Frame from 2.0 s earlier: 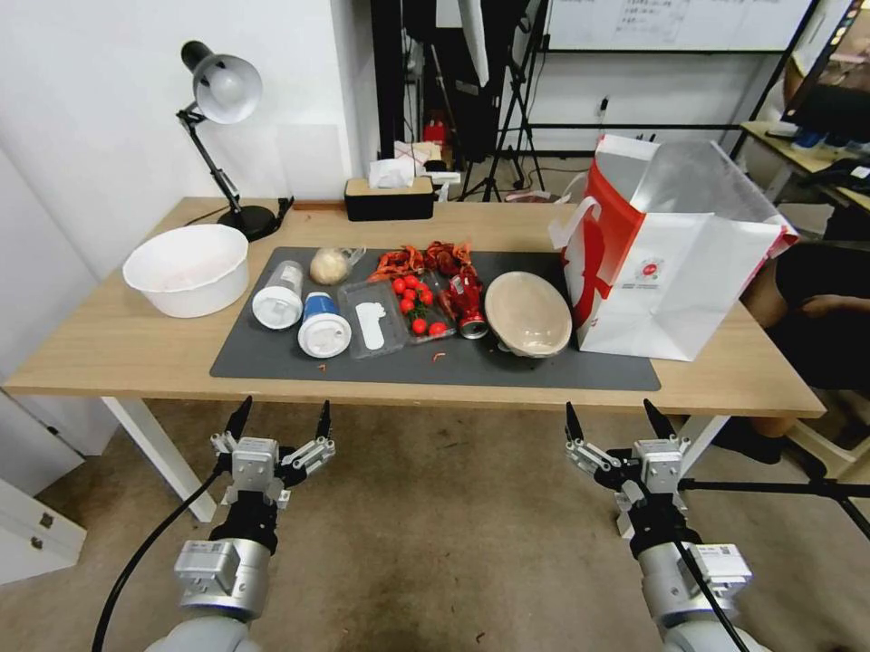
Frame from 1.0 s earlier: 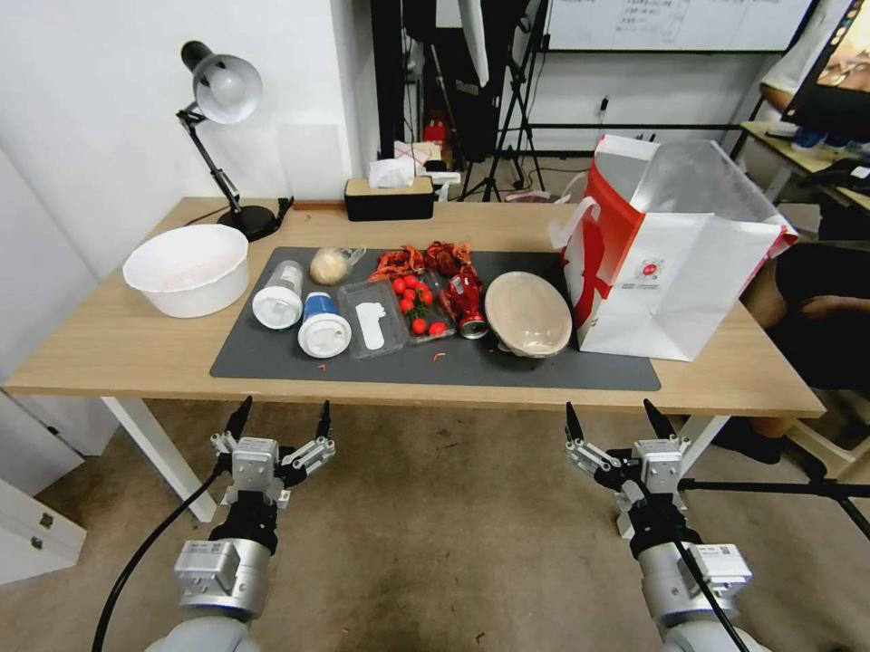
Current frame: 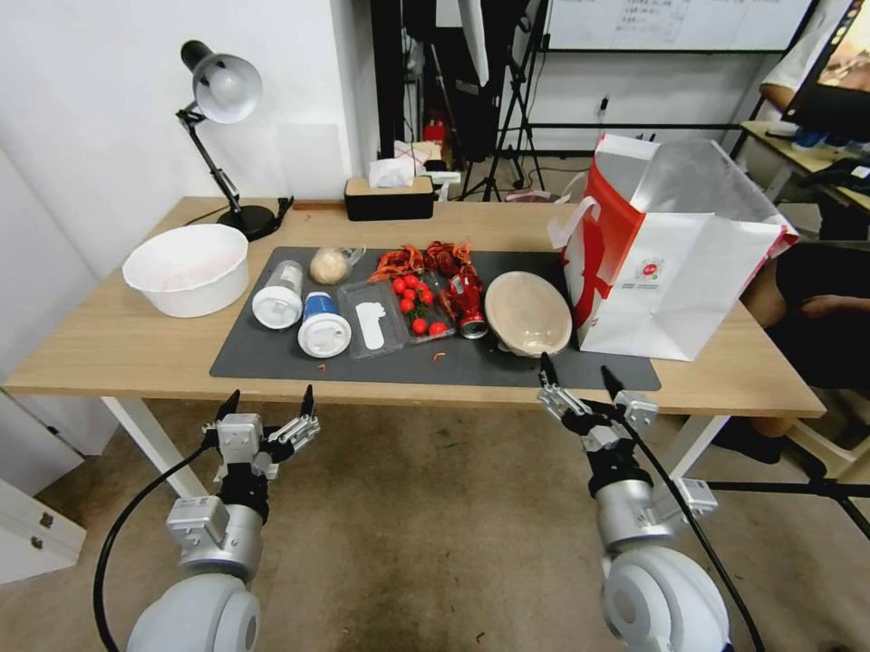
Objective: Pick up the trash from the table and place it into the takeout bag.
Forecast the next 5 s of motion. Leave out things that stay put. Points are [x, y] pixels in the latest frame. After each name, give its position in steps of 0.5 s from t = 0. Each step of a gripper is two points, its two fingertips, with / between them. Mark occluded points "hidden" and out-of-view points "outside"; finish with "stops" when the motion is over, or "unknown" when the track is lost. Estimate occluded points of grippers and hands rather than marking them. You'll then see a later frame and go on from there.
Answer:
beige paper bowl: [527, 315] [527, 315] [527, 314] [527, 311] [534, 303] [558, 255] [610, 160] [737, 95] [738, 121] hidden hidden
robot's right gripper: [603, 368]/[545, 356] [552, 367]/[521, 336] [551, 359]/[528, 332] [544, 355]/[536, 345] [542, 354]/[542, 354] [543, 328]/[543, 327] [615, 248]/[614, 248] [750, 172]/[750, 172] [764, 168]/[763, 168] [760, 183]/[730, 171] [710, 206]/[653, 192]

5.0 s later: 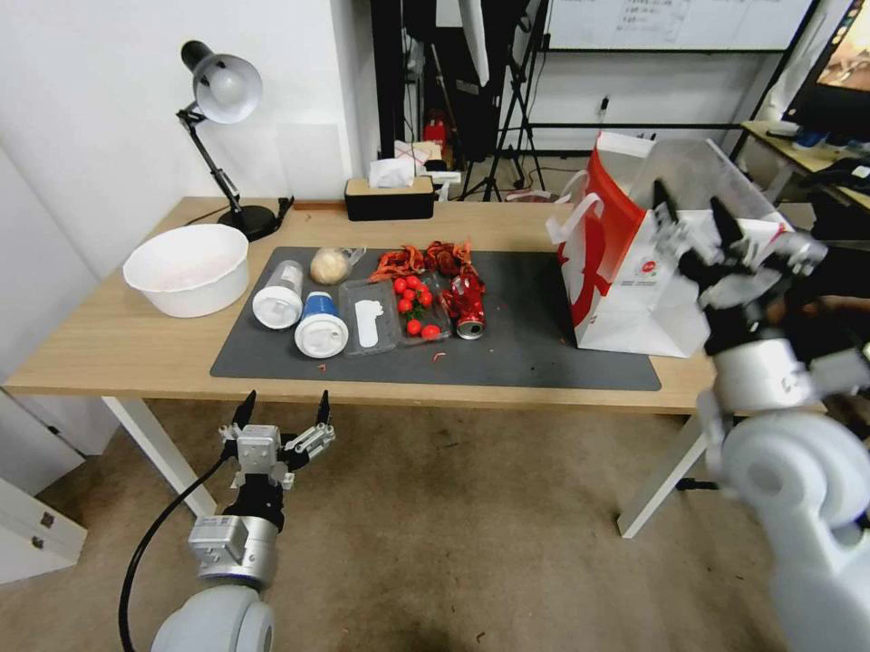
crushed red soda can: [468, 306] [468, 306] [468, 306] [468, 306] [468, 306] [468, 306] [468, 306] [468, 306] [469, 304] [473, 302] [563, 216]
robot's left gripper: [258, 394]/[327, 393] [260, 397]/[328, 397] [260, 399]/[327, 400] [258, 400]/[325, 400] [258, 401]/[325, 401] [257, 403]/[324, 403] [251, 406]/[318, 405] stops
robot's right gripper: [710, 206]/[653, 192] [661, 321]/[587, 323] [629, 397]/[559, 393] [618, 411]/[550, 406] [602, 371]/[538, 365] [557, 339]/[501, 332] [517, 321]/[465, 313] [504, 322]/[457, 314] [490, 323]/[459, 317] [491, 326]/[465, 320] [520, 250]/[494, 244]

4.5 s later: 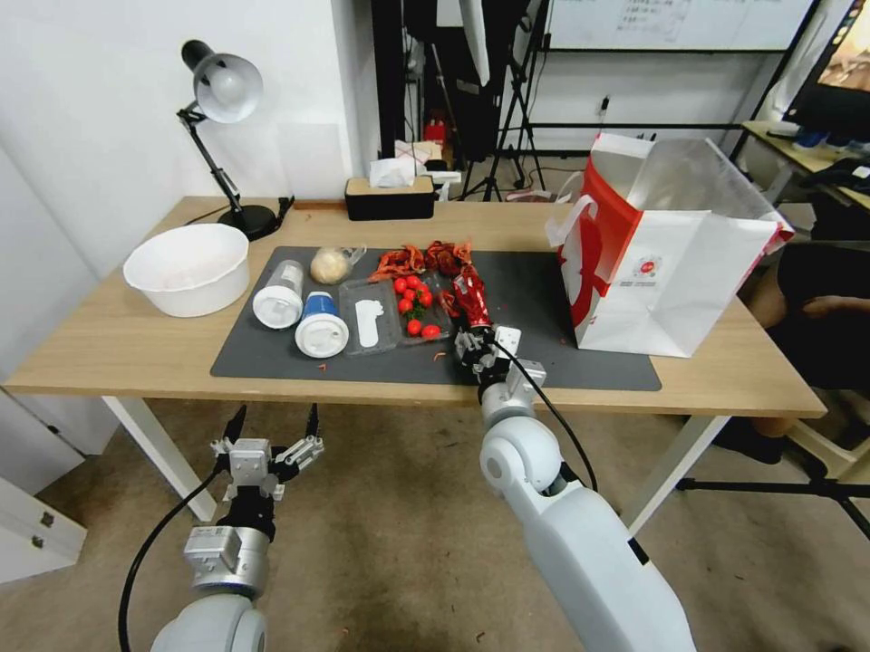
crushed red soda can: [473, 302] [563, 216] [652, 129] hidden hidden hidden hidden hidden hidden hidden hidden
robot's left gripper: [248, 408]/[315, 406] [251, 408]/[319, 407] [253, 408]/[321, 407] [255, 408]/[323, 407] [253, 408]/[321, 407] [254, 406]/[322, 406] [258, 407]/[325, 407] [259, 408]/[326, 408] [262, 401]/[328, 402] [283, 370]/[346, 369] [284, 340]/[342, 333]
robot's right gripper: [491, 326]/[465, 320] [520, 250]/[494, 244] [680, 121]/[650, 107] [719, 159]/[686, 142] [732, 181]/[670, 151] [676, 173]/[621, 150] [632, 344]/[556, 350] [645, 421]/[571, 417] [639, 429]/[568, 423] [640, 427]/[568, 421] [637, 422]/[565, 416]

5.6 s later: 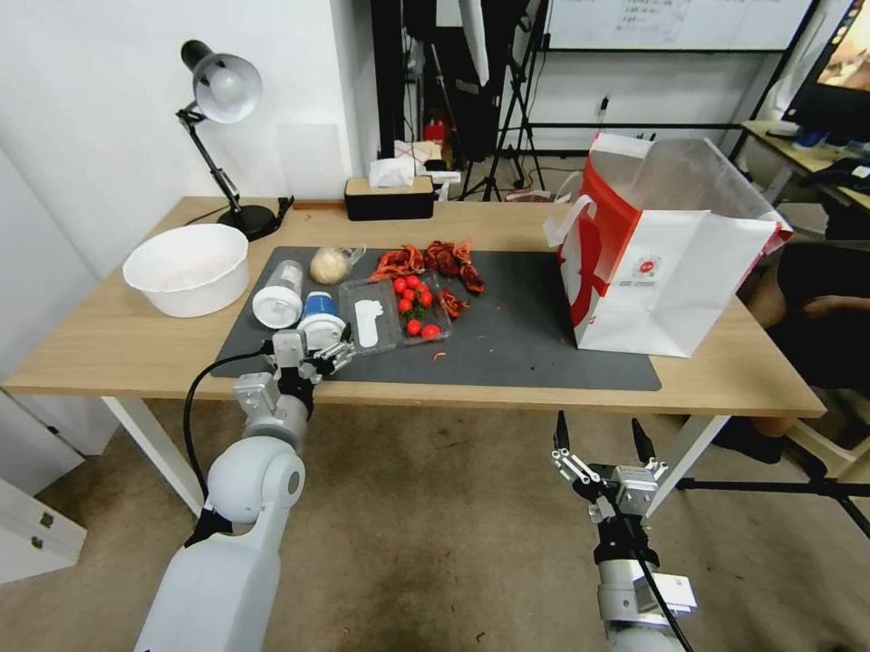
blue paper cup with white lid: [321, 326] [321, 326] [322, 326] [324, 317] [362, 286] [434, 230] [541, 166] [640, 124] hidden hidden hidden
robot's left gripper: [295, 331]/[350, 325] [295, 327]/[350, 322] [303, 328]/[354, 324] [307, 326]/[343, 324] [324, 309]/[361, 313] [422, 237]/[455, 251] [532, 154]/[567, 174] [648, 120]/[690, 144] [660, 147]/[704, 173] [642, 148]/[701, 182] [538, 131]/[592, 154]

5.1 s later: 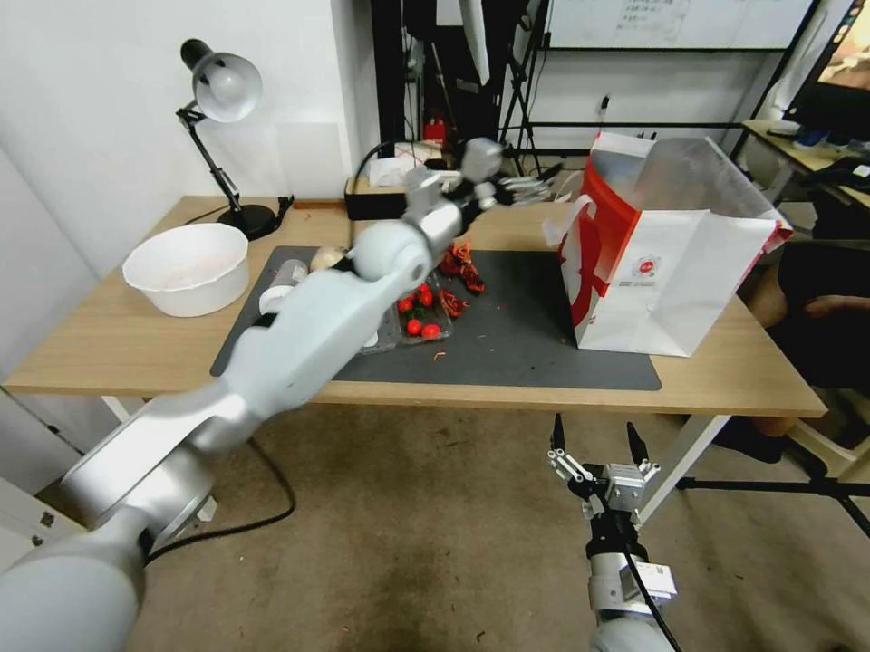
clear plastic cup with white lid: [287, 295] [287, 295] [287, 295] [287, 295] [287, 295] [287, 295] [287, 295] [287, 295] [287, 295] [286, 294] [340, 256]
robot's left gripper: [515, 141]/[567, 163] [415, 209]/[464, 226] [335, 259]/[386, 273] [275, 310]/[332, 321] [223, 368]/[284, 373] [218, 380]/[280, 383] [231, 345]/[292, 349] [260, 308]/[316, 310] [253, 303]/[308, 304] [259, 297]/[312, 299] [277, 296]/[315, 300]

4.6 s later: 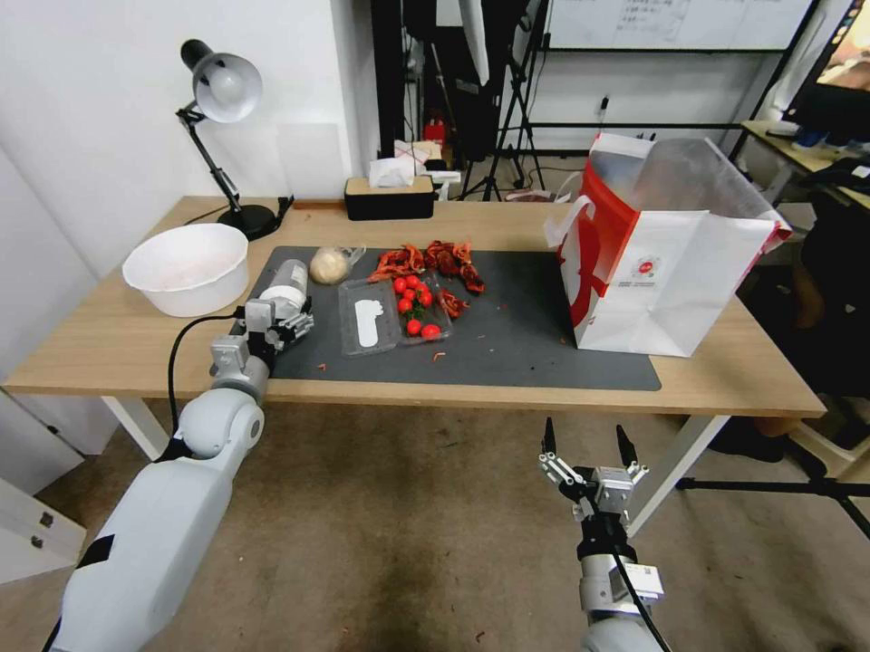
clear plastic cup with white lid: [285, 293] [353, 247] [421, 200] [489, 153] [582, 129] [664, 137] hidden hidden hidden hidden hidden
robot's left gripper: [262, 297]/[311, 299] [283, 290]/[321, 295] [362, 212]/[397, 228] [468, 155]/[502, 178] [558, 123]/[593, 149] [651, 124]/[690, 153] [648, 141]/[699, 181] [556, 120]/[607, 152] [454, 160]/[500, 185] [384, 195]/[430, 216] [303, 244]/[354, 260]

